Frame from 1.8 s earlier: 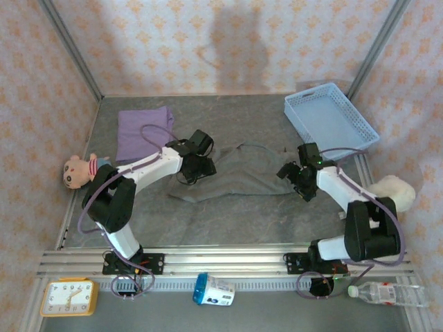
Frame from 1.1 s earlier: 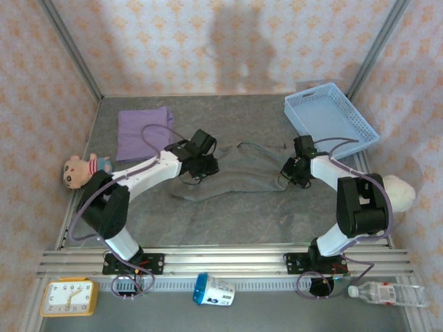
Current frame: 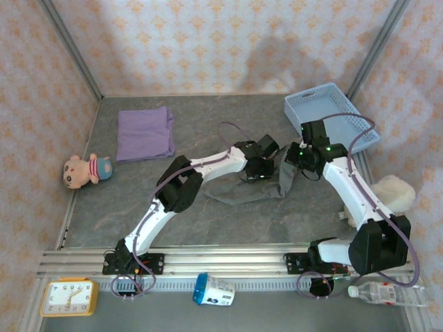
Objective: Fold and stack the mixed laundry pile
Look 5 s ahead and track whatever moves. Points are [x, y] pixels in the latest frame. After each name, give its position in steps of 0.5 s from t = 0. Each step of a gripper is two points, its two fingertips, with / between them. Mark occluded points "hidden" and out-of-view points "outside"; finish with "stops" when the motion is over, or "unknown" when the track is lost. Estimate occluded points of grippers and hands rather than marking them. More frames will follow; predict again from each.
gray shirt: [252, 180] [248, 177] [241, 179] [231, 185] [230, 184] [229, 184] [218, 187] [208, 190] [199, 190] [227, 189] [256, 193]
robot's left gripper: [266, 176]/[266, 176] [221, 169]/[223, 168] [203, 194]/[204, 194] [202, 193]/[203, 193] [179, 186]/[193, 184] [211, 164]/[227, 162] [234, 156]/[243, 156] [220, 155]/[220, 155] [188, 178]/[188, 178] [228, 174]/[228, 174] [234, 162]/[252, 164]
robot's right gripper: [291, 158]/[293, 158] [292, 159]/[293, 160] [281, 163]/[282, 164] [218, 176]/[230, 174] [236, 149]/[250, 150] [259, 160]/[272, 164] [265, 165]/[276, 169] [267, 167]/[277, 170] [265, 165]/[275, 169] [265, 160]/[276, 163] [286, 157]/[295, 162]

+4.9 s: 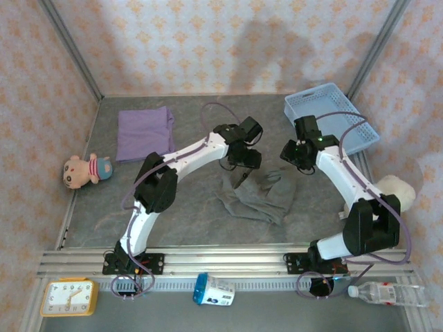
gray shirt: [257, 194] [253, 190] [250, 186] [247, 183] [246, 184] [245, 181] [243, 170] [242, 163] [242, 162] [239, 158] [238, 158]
robot's left gripper: [242, 162]/[255, 165] [235, 180]/[252, 182] [224, 172]/[234, 172] [224, 148]/[241, 149] [218, 174]/[235, 171] [232, 173]/[232, 173] [227, 145]/[237, 143] [208, 153]/[222, 150] [216, 174]/[225, 173] [208, 174]/[215, 173] [222, 171]/[230, 170]
robot's right gripper: [286, 156]/[295, 161] [284, 162]/[290, 165] [282, 185]/[285, 187] [269, 181]/[278, 186] [257, 170]/[268, 175] [261, 172]/[261, 172] [261, 146]/[266, 148] [263, 146]/[276, 154] [265, 174]/[270, 177] [261, 169]/[267, 173] [255, 151]/[256, 151]

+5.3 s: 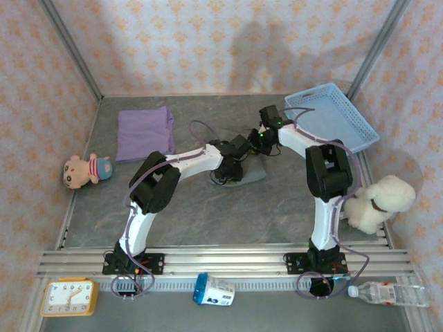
gray shirt: [237, 158] [235, 158] [232, 164] [232, 164] [230, 161] [218, 150] [197, 138] [180, 134] [163, 135] [151, 137] [148, 138]
robot's left gripper: [228, 180]/[235, 179] [224, 180]/[233, 180] [194, 156]/[215, 150] [204, 162]/[224, 159] [206, 163]/[215, 163] [204, 147]/[204, 147] [189, 116]/[190, 116] [171, 116]/[172, 116] [150, 119]/[151, 119] [117, 135]/[129, 132] [118, 132]/[131, 125]
robot's right gripper: [248, 148]/[248, 149] [244, 151]/[247, 152] [247, 163]/[258, 169] [252, 157]/[269, 165] [260, 155]/[277, 165] [267, 154]/[284, 164] [266, 152]/[282, 162] [265, 152]/[280, 162] [263, 153]/[278, 163] [262, 151]/[277, 161] [265, 148]/[282, 155]

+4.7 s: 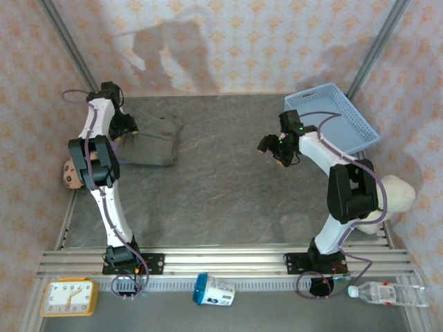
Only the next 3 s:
robot's left gripper: [120, 138]/[132, 133] [113, 136]/[136, 123] [122, 162]/[146, 156] [121, 158]/[145, 151] [134, 157]/[158, 155] stops
robot's right gripper: [262, 151]/[277, 160] [274, 147]/[292, 151] [289, 143]/[309, 144] [295, 132]/[315, 136] [300, 144]/[323, 150] [302, 155]/[324, 162] [301, 153]/[324, 160]

